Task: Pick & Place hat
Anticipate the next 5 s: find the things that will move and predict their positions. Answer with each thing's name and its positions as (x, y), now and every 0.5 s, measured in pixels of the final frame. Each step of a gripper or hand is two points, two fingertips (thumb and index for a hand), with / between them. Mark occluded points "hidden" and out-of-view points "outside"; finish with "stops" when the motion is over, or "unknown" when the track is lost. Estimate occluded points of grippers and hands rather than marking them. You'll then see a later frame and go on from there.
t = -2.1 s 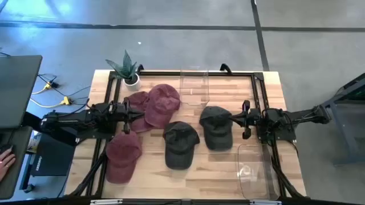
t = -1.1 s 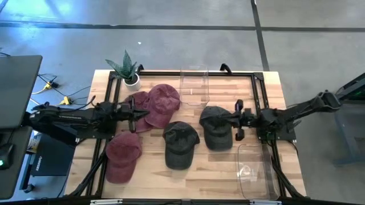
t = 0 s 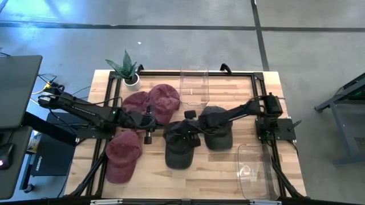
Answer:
black baseball cap: (180, 145) (181, 149) (183, 150) (185, 149) (185, 152) (186, 154) (184, 160) (184, 160) (186, 163) (185, 166) (184, 170)
robot's left gripper: (166, 126)/(166, 126) (167, 129)/(167, 129) (167, 142)/(167, 143) (178, 140)/(174, 153) (176, 154)/(170, 162) (174, 158)/(174, 158) (171, 162)/(171, 162) (172, 162)/(172, 162) (170, 163)/(170, 163) stops
robot's right gripper: (185, 133)/(184, 127) (187, 135)/(187, 134) (188, 147)/(188, 147) (187, 148)/(187, 148) (187, 148)/(187, 148) (188, 151)/(186, 149) (194, 150)/(189, 141) (191, 149)/(184, 141) (211, 170)/(202, 167) (200, 173)/(192, 167) (196, 176)/(194, 174)

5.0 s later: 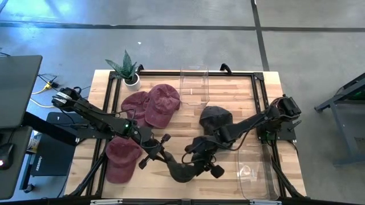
robot's left gripper: (169, 164)/(169, 164) (175, 158)/(170, 166) (175, 170)/(167, 177) (178, 167)/(175, 171) (178, 169)/(175, 172) (179, 167)/(178, 168) (175, 170)/(175, 170) (175, 170)/(175, 170) (174, 170)/(174, 170) (178, 165)/(178, 165) (179, 163)/(179, 163)
robot's right gripper: (196, 176)/(194, 174) (190, 169)/(190, 168) (191, 165)/(191, 165) (194, 169)/(194, 169) (194, 168)/(194, 168) (196, 174)/(190, 167) (205, 179)/(198, 171) (203, 176)/(195, 169) (202, 173)/(195, 165) (192, 170)/(187, 160) (185, 167)/(181, 157)

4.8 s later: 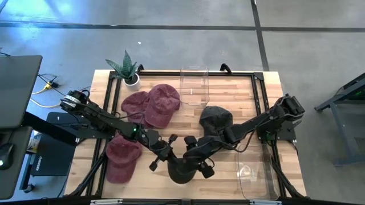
black baseball cap: (182, 170) (182, 169) (185, 153) (189, 137) (190, 106) (191, 81) (193, 82) (193, 82) (194, 80) stops
hand on the right: outside outside outside outside outside outside outside (224, 201)/(220, 191) (229, 198)/(225, 185) outside outside
robot's left gripper: (179, 163)/(179, 163) (180, 163)/(180, 163) (177, 164)/(172, 170) (163, 143)/(158, 153) (163, 141)/(160, 150) (166, 144)/(163, 153) stops
robot's right gripper: (187, 170)/(182, 160) (184, 165)/(182, 158) (187, 161)/(187, 160) (195, 122)/(195, 121) (198, 73)/(199, 72) (195, 73)/(195, 73) (192, 76)/(192, 75) (195, 73)/(195, 69) (196, 68)/(197, 61) (209, 75)/(211, 68) (212, 74)/(213, 72)

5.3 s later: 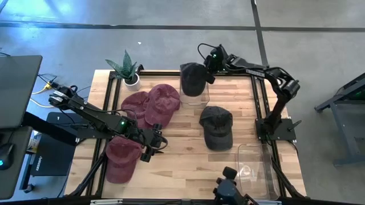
maroon baseball cap: (162, 105) (162, 105) (162, 105) (162, 105) (162, 105) (162, 105) (162, 106) (163, 108) (167, 121) (169, 129) (169, 134)
robot's left gripper: (167, 144)/(163, 153) (167, 144)/(163, 153) (167, 142)/(164, 151) (167, 136)/(165, 146) (165, 98)/(167, 107) (157, 85)/(161, 91) (161, 94)/(162, 96) (162, 94)/(162, 94) (162, 112)/(162, 112) (171, 124)/(171, 124) (170, 130)/(170, 130)
robot's right gripper: (207, 68)/(207, 68) (208, 68)/(210, 66) (219, 72)/(222, 67) (202, 130)/(202, 124) (196, 145)/(196, 140) (195, 145)/(195, 140) (196, 146)/(196, 140) (196, 146)/(196, 140) (196, 154)/(194, 148) (197, 158)/(195, 148) (188, 149)/(189, 139)

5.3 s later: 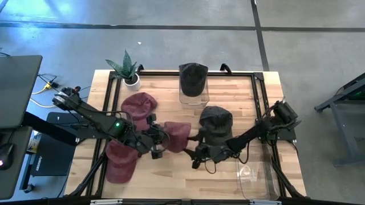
maroon baseball cap: (169, 137) (167, 140) (165, 140) (163, 140) (161, 140) (165, 146) (174, 161) (177, 173) (181, 176) (181, 172) (181, 172)
robot's left gripper: (171, 133)/(171, 133) (171, 134)/(171, 134) (168, 133)/(168, 133) (168, 132)/(168, 132) (170, 131)/(170, 131) (169, 138)/(170, 143) (181, 135)/(179, 147) (179, 162)/(171, 170) (175, 163)/(166, 173) (175, 145)/(173, 157) (181, 164)/(177, 171)
robot's right gripper: (181, 148)/(183, 138) (181, 152)/(181, 149) (187, 155)/(187, 150) (179, 157)/(179, 145) (175, 158)/(174, 150) (181, 159)/(181, 159) (188, 167)/(188, 167) (192, 168)/(192, 167) (198, 165)/(198, 165) (195, 162)/(195, 162) (194, 160)/(194, 160)

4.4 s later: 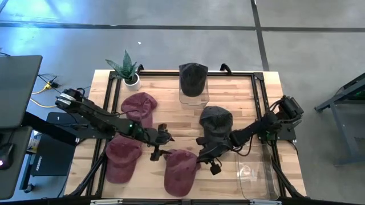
maroon baseball cap: (181, 172) (181, 173) (184, 167) (179, 142) (181, 150) (184, 153) (185, 159) stops
robot's left gripper: (174, 143)/(172, 154) (180, 159)/(176, 168) (177, 163)/(177, 164) (171, 142)/(171, 143) (177, 154)/(172, 160) (186, 148)/(182, 156) (183, 149)/(182, 152) (183, 151)/(183, 152) (180, 155)/(180, 156) (184, 152)/(184, 152) (182, 152)/(179, 157)
robot's right gripper: (195, 162)/(195, 162) (194, 161)/(194, 161) (196, 155)/(196, 155) (193, 136)/(193, 136) (192, 140)/(192, 140) (193, 140)/(193, 140) (196, 151)/(194, 147) (201, 164)/(191, 155) (205, 167)/(196, 160) (191, 156)/(187, 148) (189, 153)/(189, 152)

